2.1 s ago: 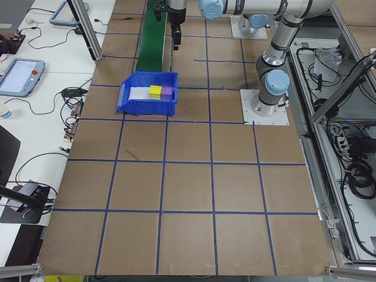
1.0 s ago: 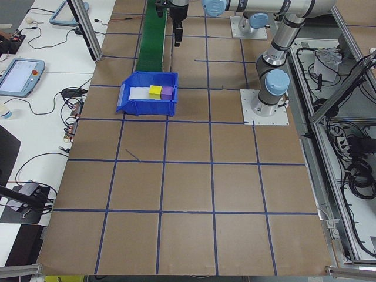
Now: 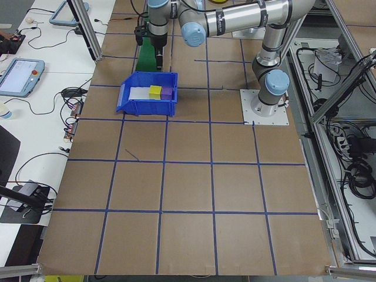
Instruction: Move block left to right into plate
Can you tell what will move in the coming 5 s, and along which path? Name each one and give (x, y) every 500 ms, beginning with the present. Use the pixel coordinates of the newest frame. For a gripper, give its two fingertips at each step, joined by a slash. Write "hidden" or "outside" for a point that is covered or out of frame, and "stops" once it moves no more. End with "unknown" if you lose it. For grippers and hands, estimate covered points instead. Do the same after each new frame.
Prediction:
yellow block: (155, 92) (155, 92) (155, 92) (155, 92) (155, 92) (155, 92) (155, 93) (155, 93) (151, 88) (145, 81) (141, 72)
right gripper: (159, 70)/(160, 64) (157, 83)/(158, 76) (156, 90)/(156, 83) (154, 94)/(155, 87) (153, 98)/(153, 90) (152, 100)/(153, 92) (153, 99)/(153, 92) (153, 99)/(154, 92) (150, 94)/(151, 87) (146, 85)/(147, 79) (142, 77)/(144, 70)

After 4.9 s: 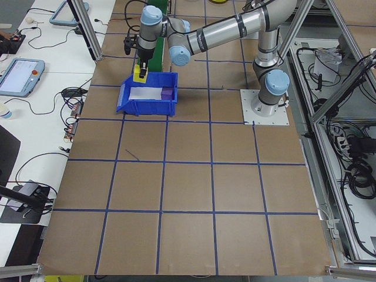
yellow block: (140, 74) (147, 62) (149, 60) (148, 61) (148, 59) (148, 57) (148, 53) (148, 49) (149, 46) hidden hidden
purple block: (167, 93) (167, 93) (167, 93) (167, 93) (167, 93) (167, 93) (167, 93) (167, 93) (166, 93) (158, 83) (151, 73)
right gripper: (142, 78)/(143, 72) (148, 67)/(148, 61) (149, 63)/(150, 57) (147, 67)/(148, 61) (143, 75)/(144, 69) (145, 85)/(146, 78) (157, 95)/(158, 88) (162, 99)/(163, 92) (164, 99)/(165, 92) (155, 87)/(156, 80) (148, 76)/(149, 70)

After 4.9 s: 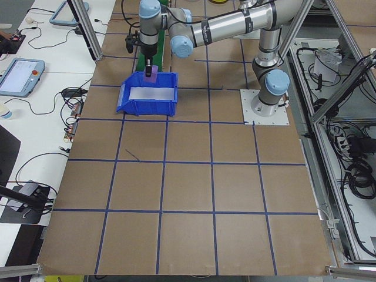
yellow block: hidden hidden hidden hidden hidden (152, 24) (153, 21) (153, 17) (154, 15) (154, 12) (155, 8)
purple block: (151, 74) (151, 68) (151, 62) (151, 58) (151, 57) (151, 55) (151, 51) (152, 47) (152, 44) (152, 41) (153, 37)
right gripper: (148, 77)/(149, 70) (149, 71)/(150, 65) (149, 66)/(151, 60) (151, 61)/(152, 55) (154, 58)/(155, 52) (159, 55)/(160, 49) (169, 51)/(170, 45) (179, 47)/(180, 41) stops

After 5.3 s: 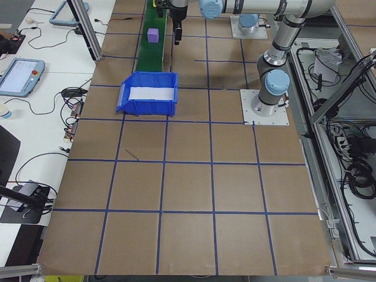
purple block: (153, 35) (154, 32) (154, 30) (154, 27) (155, 24) (155, 21) (155, 18) (156, 15) (156, 13) (156, 11) (157, 9)

